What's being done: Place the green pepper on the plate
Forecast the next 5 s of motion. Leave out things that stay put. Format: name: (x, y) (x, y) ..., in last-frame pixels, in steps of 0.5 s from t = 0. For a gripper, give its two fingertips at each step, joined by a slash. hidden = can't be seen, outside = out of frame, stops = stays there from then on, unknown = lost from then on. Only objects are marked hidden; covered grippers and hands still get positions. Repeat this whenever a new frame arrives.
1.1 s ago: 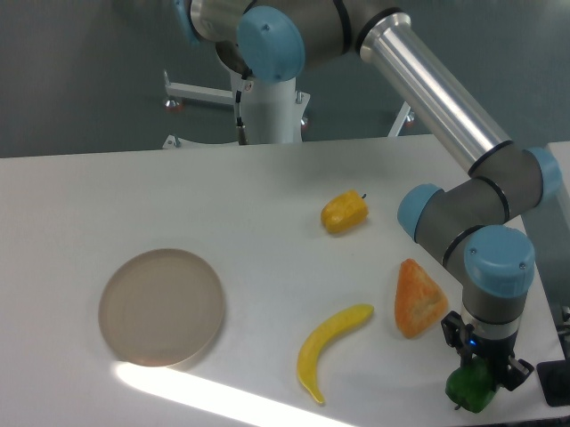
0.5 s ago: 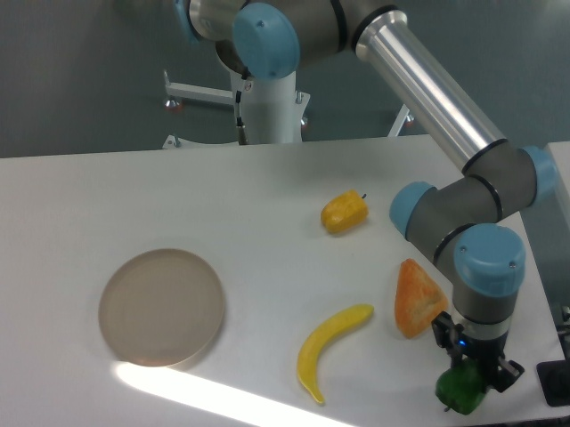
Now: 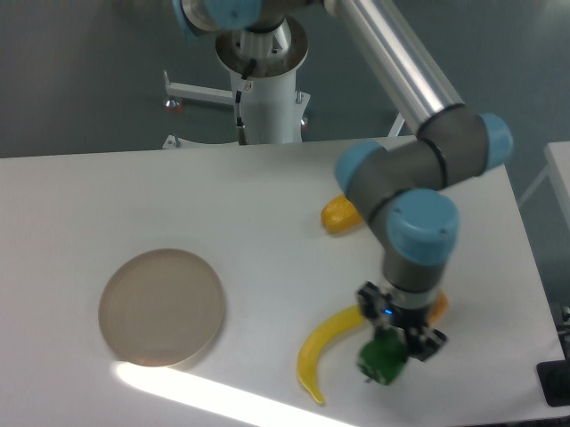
green pepper: (384, 358) (262, 326) (219, 318) (177, 310) (158, 306) (157, 306) (159, 306) (159, 305) stops
gripper: (403, 351)/(386, 338) (277, 318)/(261, 307) (199, 323)/(184, 312) (170, 314)/(157, 302) (169, 304)/(159, 291) (169, 303)/(159, 291) (170, 304)/(160, 292) (171, 303)/(160, 290) (175, 307)/(155, 283) (181, 309)/(152, 276) (240, 310)/(204, 280)

